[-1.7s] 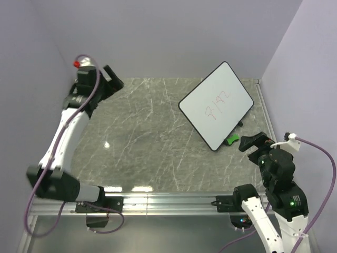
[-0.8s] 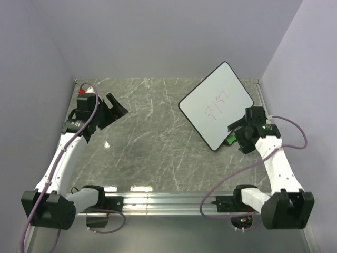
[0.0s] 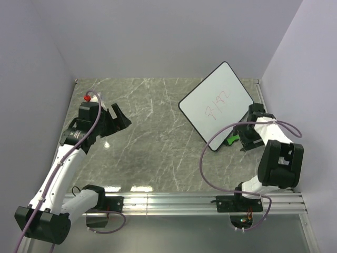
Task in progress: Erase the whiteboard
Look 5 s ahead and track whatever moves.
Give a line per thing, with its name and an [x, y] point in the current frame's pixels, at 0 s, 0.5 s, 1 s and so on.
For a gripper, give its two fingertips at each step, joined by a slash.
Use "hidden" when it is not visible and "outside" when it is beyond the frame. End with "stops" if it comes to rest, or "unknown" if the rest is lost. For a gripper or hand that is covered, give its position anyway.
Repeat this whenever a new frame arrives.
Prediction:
black-framed whiteboard: [216, 106] [216, 106] [216, 106] [216, 106] [216, 106] [216, 106] [216, 106] [214, 110] [204, 121] [199, 125] [201, 124]
green eraser: [232, 140] [232, 140] [232, 140] [234, 143] [235, 148] [233, 152] [233, 153] [234, 155] [233, 148] [223, 126] [216, 108]
robot's left gripper: [115, 128]/[130, 122] [112, 132]/[128, 125] [112, 132]/[128, 126] [114, 132]/[130, 126] [126, 128]/[141, 123] [165, 106]/[177, 101] [186, 109]/[193, 104] [192, 110]/[192, 110] [176, 126]/[176, 126] [171, 130]/[172, 130] [176, 124]/[176, 125]
robot's right gripper: [235, 136]/[242, 150] [237, 130]/[242, 143] [231, 137]/[237, 147] [233, 142]/[234, 143] [240, 149]/[241, 151] [232, 153]/[233, 155] [234, 151]/[236, 154] [235, 155]/[236, 158] [235, 146]/[236, 149] [223, 123]/[225, 126] [214, 104]/[215, 107]

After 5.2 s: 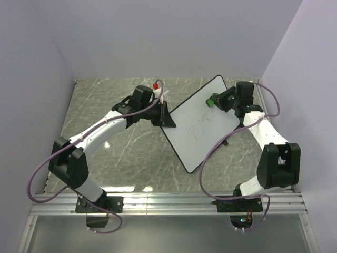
green eraser: [212, 100] [214, 119] [210, 104] [213, 102] [217, 113] [206, 110] [201, 100] [202, 124] [197, 107] [201, 113] [208, 123]
robot's right gripper: [212, 98]/[213, 101] [214, 119]/[215, 121] [209, 106]/[210, 108] [216, 104]/[217, 106] [216, 112]/[218, 114] [203, 109]/[206, 111] [199, 99]/[201, 101] [200, 125]/[202, 126] [193, 98]/[195, 99] [206, 125]/[208, 127] [208, 126]/[210, 128]

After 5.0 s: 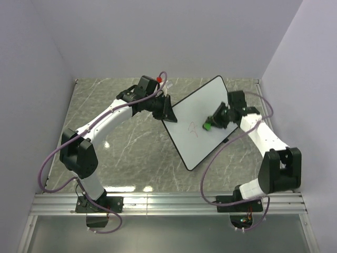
black-framed whiteboard: [201, 123] [201, 123] [202, 122] [202, 122] [202, 122] [203, 121] [203, 121] [203, 121] [204, 121] [204, 121] [204, 112]
green eraser: [209, 123] [204, 107] [201, 132] [191, 113] [192, 123] [199, 143] [191, 103] [191, 135] [200, 139] [221, 129] [228, 141]
wire stand with black feet: [224, 124] [224, 124] [224, 124] [225, 124] [225, 124] [225, 124] [225, 124] [225, 124] [225, 124] [226, 124] [223, 118]
robot's left gripper: [175, 121]/[176, 121] [175, 122]/[176, 122] [177, 119]/[178, 119] [177, 119]/[178, 119] [177, 119]/[178, 119] [177, 118]/[178, 118] [177, 119]/[179, 119] [177, 119]/[178, 119] [178, 119]/[179, 119] [179, 119]/[180, 119] [182, 104]/[183, 104]
robot's right gripper: [207, 122]/[209, 124] [202, 105]/[204, 107] [201, 137]/[204, 139] [189, 112]/[191, 114] [188, 119]/[191, 120] [197, 143]/[200, 144] [189, 99]/[192, 101] [190, 133]/[192, 134] [198, 139]/[201, 140] [220, 126]/[223, 127] [229, 140]/[232, 142]

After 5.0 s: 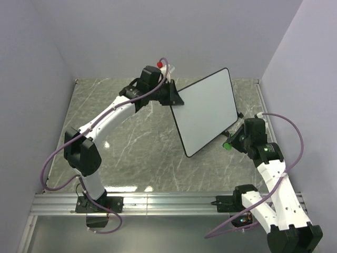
black-framed whiteboard: [204, 111] [201, 103] [199, 100] [196, 86] [211, 85] [216, 91] [212, 88] [206, 83] [202, 75] [201, 79] [201, 85]
green eraser: [229, 142] [232, 144] [232, 145] [231, 146] [231, 146] [232, 148] [231, 149] [231, 149] [230, 149] stops
wire stand with black feet: [223, 117] [220, 113] [219, 110] [217, 106] [217, 106] [217, 107] [213, 107] [210, 107] stops
robot's left gripper: [182, 102]/[183, 102] [179, 87]/[180, 87] [178, 85]/[178, 85] [170, 71]/[170, 71] [190, 73]/[191, 73] [198, 78]/[199, 78] [195, 75]/[196, 75] [191, 71]/[191, 71] [184, 63]/[185, 63] [186, 70]/[186, 70] [186, 72]/[187, 72]
robot's right gripper: [229, 140]/[232, 142] [233, 141]/[236, 143] [232, 143]/[235, 144] [232, 143]/[235, 145] [232, 144]/[234, 145] [232, 146]/[235, 148] [231, 146]/[234, 148] [230, 146]/[233, 148] [229, 146]/[233, 148] stops

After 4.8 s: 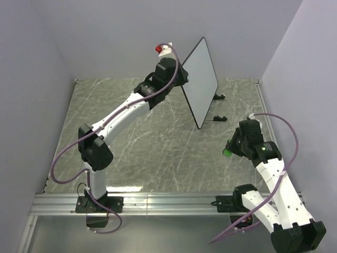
black-framed whiteboard: [200, 83] [202, 89] [204, 92] [203, 95] [205, 94] [206, 94] [205, 99] stops
green eraser: [228, 149] [227, 149] [225, 150] [224, 150] [224, 149] [224, 149] [223, 149] [223, 149] [209, 157] [196, 160] [195, 160]
robot's left gripper: [186, 72]/[187, 72] [188, 79]/[189, 79] [192, 87]/[192, 87] [193, 100]/[193, 100] [193, 96]/[194, 96] [199, 106]/[200, 106] [196, 124]/[203, 122] [188, 122]/[205, 120] [173, 83]/[192, 77] [129, 83]/[148, 77] [121, 77]/[141, 70]
robot's right gripper: [228, 147]/[231, 148] [226, 147]/[230, 148] [224, 148]/[227, 149] [223, 147]/[226, 149] [223, 147]/[226, 148] [223, 147]/[226, 148] [222, 147]/[226, 148] [222, 147]/[225, 148] [210, 147]/[225, 154] [212, 121]/[228, 129] [239, 95]/[254, 102]

